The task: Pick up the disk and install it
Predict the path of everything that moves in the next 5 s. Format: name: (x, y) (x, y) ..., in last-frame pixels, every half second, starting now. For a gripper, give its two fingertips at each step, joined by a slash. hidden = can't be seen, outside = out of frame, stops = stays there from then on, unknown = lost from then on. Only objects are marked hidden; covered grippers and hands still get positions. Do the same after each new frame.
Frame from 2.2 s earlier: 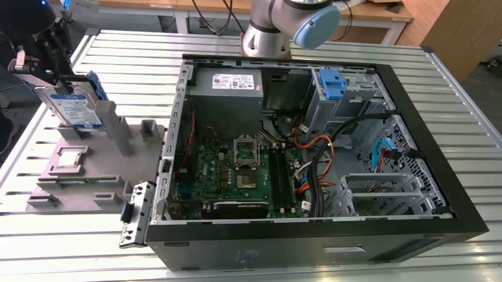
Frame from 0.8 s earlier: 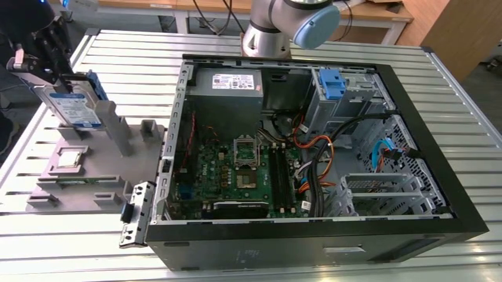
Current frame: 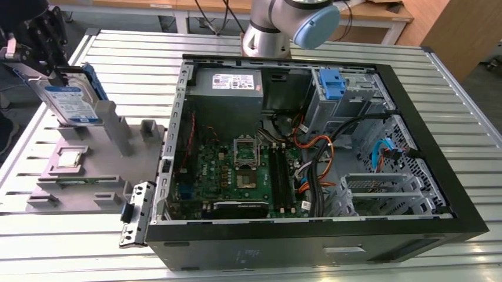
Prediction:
hard disk in blue caddy: (74, 101) (74, 99) (74, 99) (73, 98) (72, 97) (71, 96) (71, 95) (69, 92) (67, 88) (63, 81) (59, 74)
gripper: (67, 84)/(62, 95) (66, 83)/(61, 93) (66, 83)/(61, 93) (64, 81)/(59, 91) (63, 78)/(57, 89) (62, 78)/(57, 88) (62, 78)/(57, 88) (61, 76)/(56, 87) (58, 71)/(52, 81) (53, 63)/(47, 74) (47, 54)/(41, 65)

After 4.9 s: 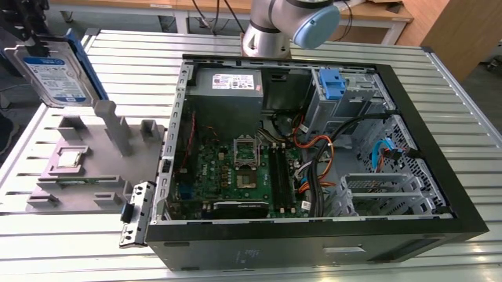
hard disk in blue caddy: (60, 75) (55, 67) (51, 59) (47, 53) (44, 48) (43, 47) (42, 45) (39, 39) (34, 32) (30, 26) (30, 24)
gripper: (48, 56)/(42, 67) (43, 48)/(36, 58) (38, 41)/(32, 51) (33, 33)/(26, 43) (30, 27)/(22, 38) (29, 28)/(22, 38) (28, 26)/(21, 37) (24, 19)/(16, 30) (18, 11)/(10, 21) (13, 2)/(4, 13) (12, 0)/(3, 11)

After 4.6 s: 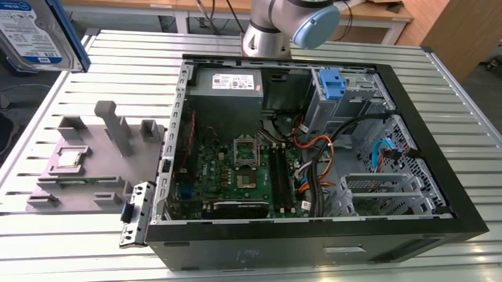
hard disk in blue caddy: (30, 24) (30, 24) (31, 23) (38, 24) (48, 24) (55, 25) (63, 25) (71, 26) (80, 26) (88, 27) (97, 27)
gripper: (12, 1)/(3, 12) (12, 0)/(3, 11) (13, 0)/(4, 10) (20, 0)/(11, 11) (33, 0)/(25, 11) (41, 1)/(33, 11) (50, 1)/(42, 11) (58, 1)/(51, 11) (67, 1)/(61, 11) (76, 1)/(70, 11) (85, 1)/(80, 11)

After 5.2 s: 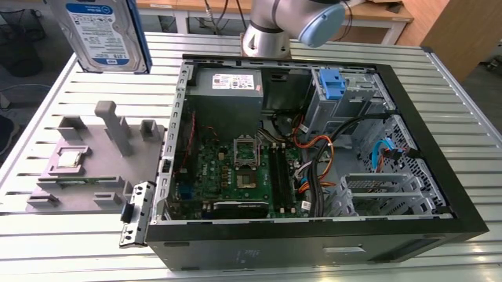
hard disk in blue caddy: (100, 27) (110, 28) (118, 28) (125, 29) (132, 29) (139, 30) (147, 30) (154, 30) (161, 31) (169, 31) (177, 31)
gripper: (89, 1)/(84, 11) (99, 2)/(94, 12) (108, 2)/(104, 12) (117, 2)/(112, 12) (123, 2)/(119, 12) (132, 2)/(128, 12) (139, 2)/(136, 12) (147, 2)/(144, 12) (154, 2)/(151, 12) (162, 3)/(159, 12) (171, 3)/(169, 12)

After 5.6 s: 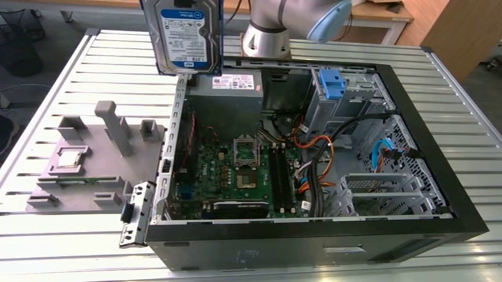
hard disk in blue caddy: (186, 31) (194, 32) (202, 32) (211, 32) (220, 33) (228, 33) (237, 34) (246, 34) (254, 34) (261, 35) (269, 36)
gripper: (180, 3)/(178, 13) (187, 3)/(186, 13) (196, 3)/(195, 13) (206, 3)/(205, 13) (216, 3)/(216, 13) (225, 3)/(225, 13) (234, 4)/(235, 13) (243, 4)/(244, 13) (252, 4)/(253, 13) (259, 4)/(260, 14) (267, 4)/(268, 14)

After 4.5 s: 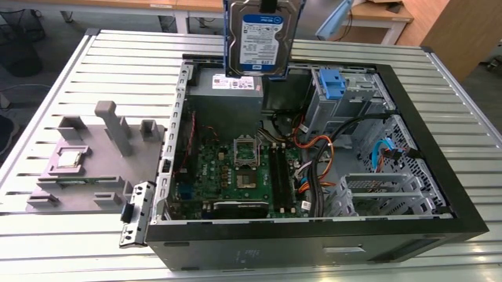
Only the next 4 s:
hard disk in blue caddy: (261, 35) (269, 36) (275, 36) (276, 36) (276, 37) (277, 39) (277, 41) (278, 44) (278, 47)
gripper: (259, 4)/(260, 14) (267, 4)/(268, 14) (274, 4)/(277, 14) (275, 4)/(277, 14) (276, 5)/(278, 15) (276, 7)/(278, 17) (276, 9)/(279, 19) (277, 12)/(279, 22) (278, 14)/(280, 25)

